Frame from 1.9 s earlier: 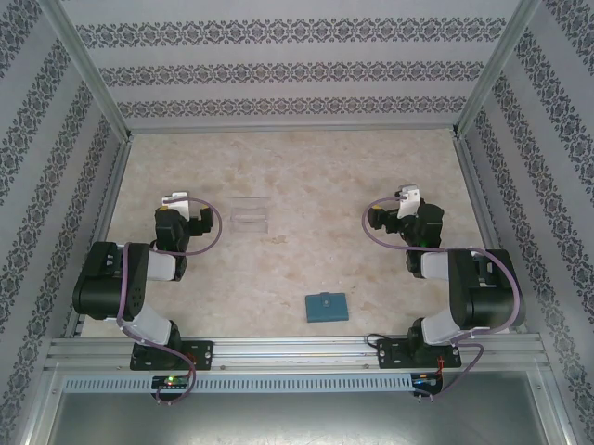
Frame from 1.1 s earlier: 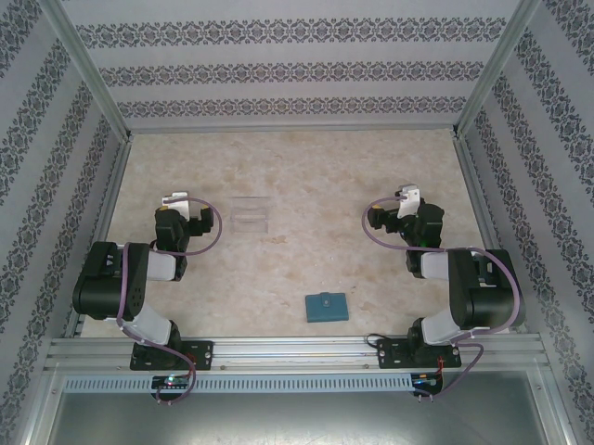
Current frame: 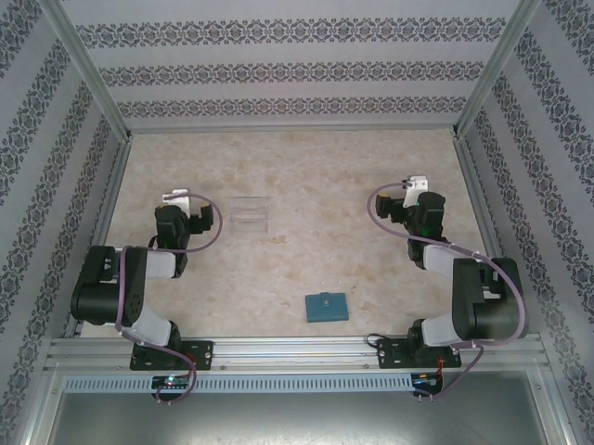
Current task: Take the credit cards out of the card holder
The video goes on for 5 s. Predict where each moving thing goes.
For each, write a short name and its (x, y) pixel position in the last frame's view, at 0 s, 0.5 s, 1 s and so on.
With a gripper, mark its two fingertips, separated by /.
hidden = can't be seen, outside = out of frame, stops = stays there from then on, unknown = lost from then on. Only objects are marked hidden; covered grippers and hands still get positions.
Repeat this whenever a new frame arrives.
clear acrylic card stand: (250, 214) (250, 214) (250, 214) (250, 214) (252, 213) (255, 211) (270, 206) (286, 205) (293, 205) stops
robot's left gripper: (177, 205)/(208, 204) (187, 183)/(220, 183) (218, 193)/(242, 190) (228, 201)/(240, 199) (233, 207)/(239, 207) (236, 205)/(238, 204) (255, 199)/(255, 199) (278, 196)/(278, 196) (276, 196)/(281, 195) (271, 189)/(282, 189) (242, 193)/(256, 194)
robot's right gripper: (383, 193)/(414, 191) (367, 182)/(395, 181) (343, 192)/(368, 192) (343, 194)/(368, 194) (347, 197)/(372, 197) (349, 197)/(374, 197) (349, 193)/(375, 193) (349, 194)/(375, 192) (350, 196)/(376, 194) (327, 222)/(349, 206) (315, 293)/(317, 261)

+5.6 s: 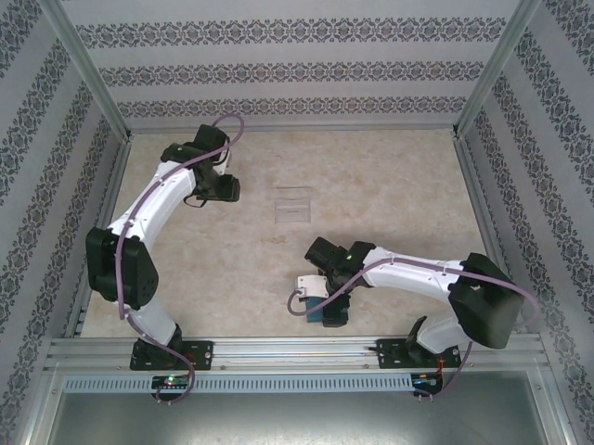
teal card holder: (327, 307) (321, 300) (315, 294) (309, 286) (299, 274) (291, 265) stops
robot's left gripper: (220, 195)/(237, 196) (210, 202)/(227, 202) (207, 199)/(222, 198) (208, 204)/(223, 202) (213, 210)/(227, 206) (218, 215)/(231, 211) (231, 220)/(244, 215) (248, 235)/(259, 231) (250, 235)/(262, 230) (279, 239)/(279, 239) (287, 250)/(287, 250)
robot's right gripper: (324, 318)/(321, 286) (325, 321)/(322, 292) (324, 317)/(322, 293) (299, 289)/(308, 271) (282, 268)/(300, 262) (279, 266)/(298, 266) (278, 261)/(302, 262) (281, 259)/(304, 260) (277, 259)/(304, 260) (293, 252)/(314, 256) (293, 256)/(306, 258)

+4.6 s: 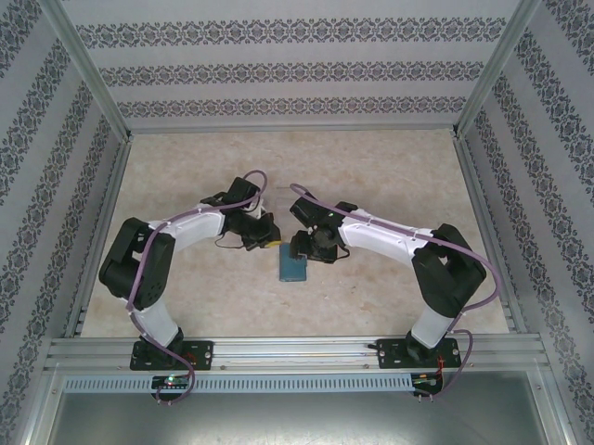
robot's left gripper: (284, 242)/(284, 242) (287, 250)/(287, 250) (288, 251)/(288, 251) (288, 251)/(288, 251) (288, 251)/(288, 251) (287, 251)/(287, 251) (286, 251)/(286, 251) (286, 250)/(286, 250) (283, 251)/(285, 250) (282, 251)/(290, 249) (283, 256)/(297, 254)
robot's right gripper: (294, 254)/(314, 257) (292, 256)/(304, 258) (289, 257)/(301, 258) (290, 260)/(304, 261) (292, 259)/(302, 260) (293, 258)/(303, 259) (303, 256)/(313, 257) (309, 255)/(320, 256) (311, 250)/(317, 250) (313, 261)/(315, 261) (310, 266)/(312, 266)

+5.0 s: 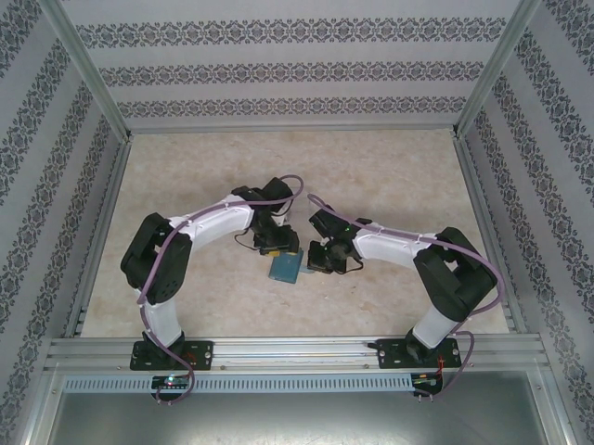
robot's left gripper: (283, 256)/(297, 254) (280, 264)/(305, 265) (275, 265)/(303, 268) (274, 263)/(297, 266) (274, 267)/(301, 271) (276, 266)/(302, 270) (275, 263)/(299, 267) (271, 258)/(294, 263) (269, 252)/(283, 255) (263, 255)/(267, 256) (262, 254)/(262, 254)
robot's right gripper: (310, 266)/(312, 266) (312, 267)/(313, 268) (312, 267)/(313, 268) (312, 267)/(313, 268) (312, 267)/(313, 268) (312, 268)/(313, 268) (312, 268)/(313, 268) (312, 268)/(313, 268) (312, 267)/(313, 268) (315, 266)/(317, 267) (317, 253)/(319, 254)

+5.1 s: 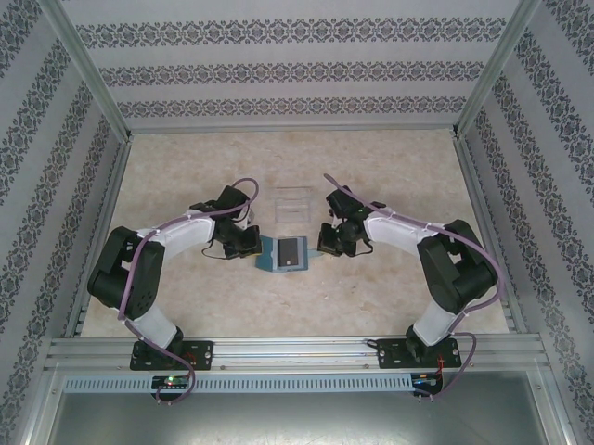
robot's left gripper: (263, 253)/(263, 253) (270, 253)/(270, 253) (271, 253)/(271, 253) (272, 250)/(272, 250) (264, 247)/(271, 244) (257, 254)/(271, 253) (252, 253)/(268, 254) (261, 237)/(274, 236) (284, 242)/(289, 241) (284, 250)/(290, 247) (283, 255)/(290, 252)
robot's right gripper: (319, 249)/(321, 249) (328, 245)/(333, 247) (327, 235)/(337, 237) (318, 237)/(328, 238) (309, 240)/(319, 241) (308, 242)/(319, 243) (309, 242)/(320, 243) (304, 241)/(313, 242) (301, 241)/(309, 243) (300, 243)/(310, 246) (299, 247)/(309, 249)

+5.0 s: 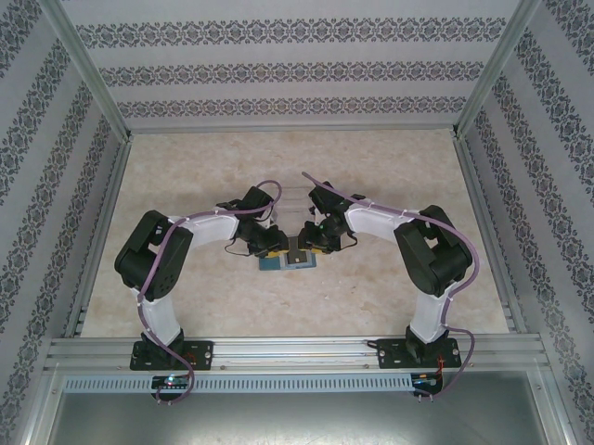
black credit card: (296, 249) (293, 249) (292, 249) (292, 249) (294, 249) (294, 249) (294, 249) (295, 249) (293, 250) (286, 251) (281, 252)
robot's left gripper: (283, 255)/(290, 252) (282, 254)/(290, 251) (279, 253)/(285, 251) (279, 252)/(287, 250) (282, 252)/(289, 250) (288, 249)/(293, 246) (287, 250)/(291, 247) (289, 251)/(292, 250) (290, 250)/(291, 249) (280, 252)/(281, 252) (276, 251)/(277, 251)

